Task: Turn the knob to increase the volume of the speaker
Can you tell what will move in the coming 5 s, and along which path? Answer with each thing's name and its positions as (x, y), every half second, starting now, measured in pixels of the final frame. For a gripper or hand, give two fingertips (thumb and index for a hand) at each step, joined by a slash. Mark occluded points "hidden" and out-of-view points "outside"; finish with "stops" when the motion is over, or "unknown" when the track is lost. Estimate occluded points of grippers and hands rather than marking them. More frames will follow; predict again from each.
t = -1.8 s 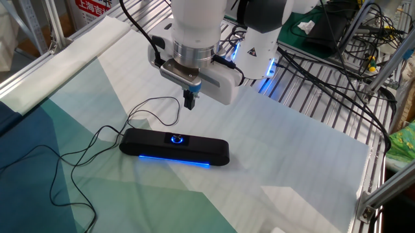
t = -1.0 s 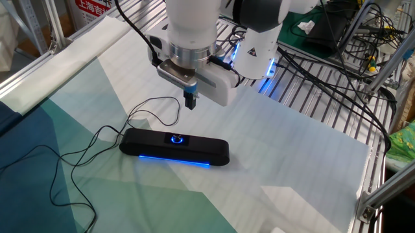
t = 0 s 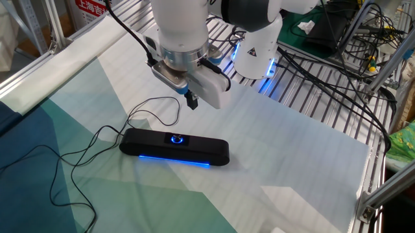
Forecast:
gripper: (193, 107)/(193, 107) (194, 106)/(194, 106) (193, 107)/(193, 107) (193, 106)/(193, 106) (192, 107)/(192, 107) (186, 112)/(186, 112) (185, 124)/(185, 124) (185, 136)/(185, 136) (182, 143)/(182, 143) stops

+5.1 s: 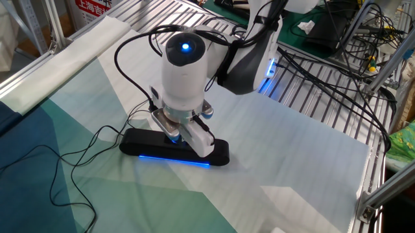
black soundbar speaker: (174, 147) (174, 147) (174, 148) (171, 152) (167, 156) stops
blue-lit volume knob: (177, 138) (177, 138) (177, 139) (173, 143) (169, 146) stops
human hand: outside outside (221, 168)/(222, 138) (217, 179)/(218, 148) (212, 189)/(215, 157) outside outside outside outside outside outside
gripper: (181, 145)/(181, 145) (183, 140)/(183, 140) (177, 132)/(177, 132) (176, 130)/(176, 130) (177, 131)/(177, 131) (175, 135)/(175, 135) (173, 140)/(173, 140) (172, 143)/(172, 143) (172, 143)/(172, 143) (172, 143)/(172, 143) (161, 135)/(181, 154)

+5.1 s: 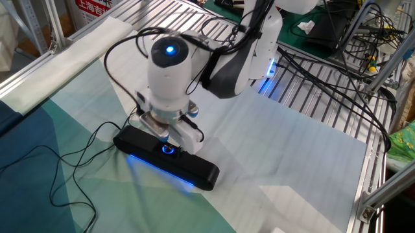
gripper: (159, 138)/(179, 156) (157, 140)/(179, 156) (157, 141)/(180, 156) (157, 142)/(181, 157) (158, 142)/(181, 157) (157, 143)/(180, 158) (157, 143)/(180, 158) (157, 143)/(180, 158) (157, 143)/(180, 158) (167, 148)/(171, 152) (167, 148)/(171, 152)

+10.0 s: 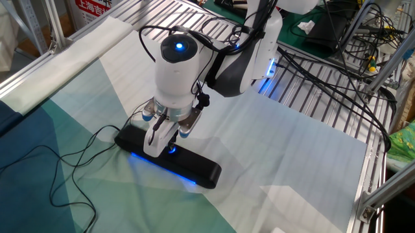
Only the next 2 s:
gripper: (171, 146)/(168, 150) (171, 146)/(168, 150) (175, 139)/(164, 156) (176, 134)/(165, 157) (175, 131)/(170, 156)

